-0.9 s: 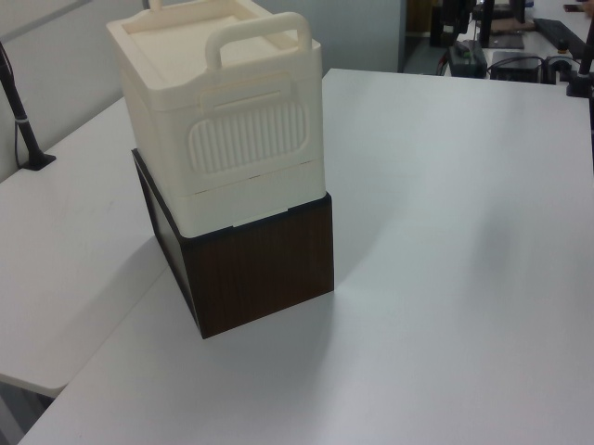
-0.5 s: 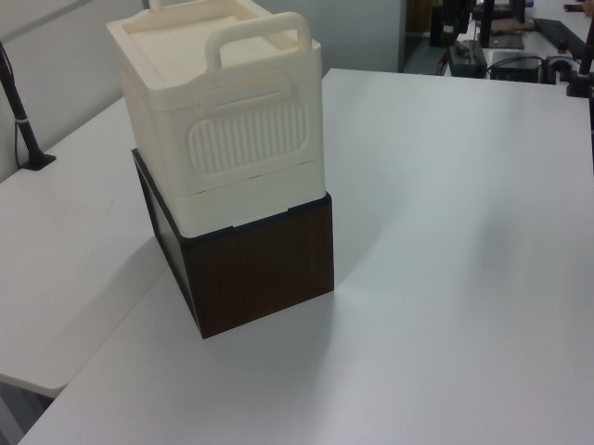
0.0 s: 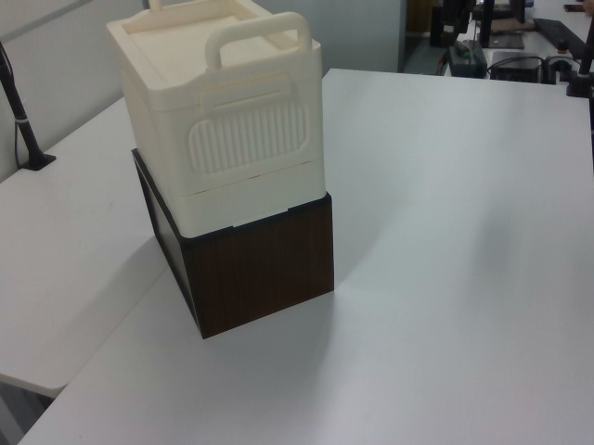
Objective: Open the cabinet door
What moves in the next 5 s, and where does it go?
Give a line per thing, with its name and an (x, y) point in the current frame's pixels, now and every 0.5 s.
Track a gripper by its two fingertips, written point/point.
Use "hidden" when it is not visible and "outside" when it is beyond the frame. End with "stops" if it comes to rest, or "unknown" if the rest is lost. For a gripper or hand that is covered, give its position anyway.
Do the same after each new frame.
cream plastic cabinet door: hidden hidden hidden hidden hidden hidden hidden hidden (301, 89) (318, 82) (325, 75)
gripper: (460, 36)/(448, 48) (450, 38)/(452, 51) (415, 54)/(423, 66) (377, 59)/(383, 64) (348, 76)/(355, 82) (330, 87)/(337, 95) (313, 94)/(320, 102) (313, 100)/(315, 103) (329, 93)/(332, 96) (372, 77)/(375, 78) (408, 40)/(411, 42)

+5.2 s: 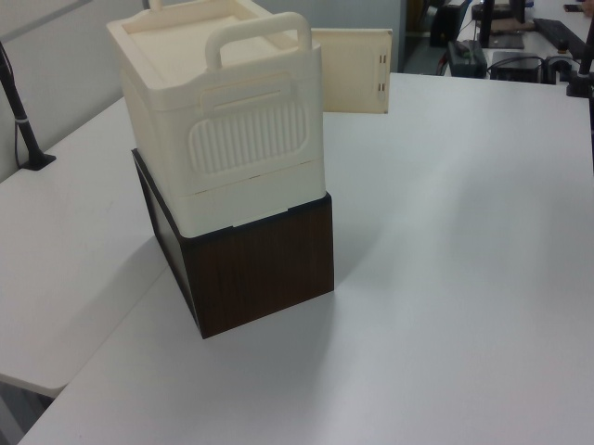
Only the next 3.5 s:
cream plastic cabinet door: (329, 71) (329, 68) (329, 67) (327, 65) (324, 60) (321, 57) stops
gripper: (422, 26)/(426, 29) (443, 4)/(445, 7) (422, 13)/(420, 13) (388, 27)/(376, 29) (389, 36)/(375, 40) (438, 12)/(422, 21) (475, 1)/(462, 12) (480, 12)/(472, 27)

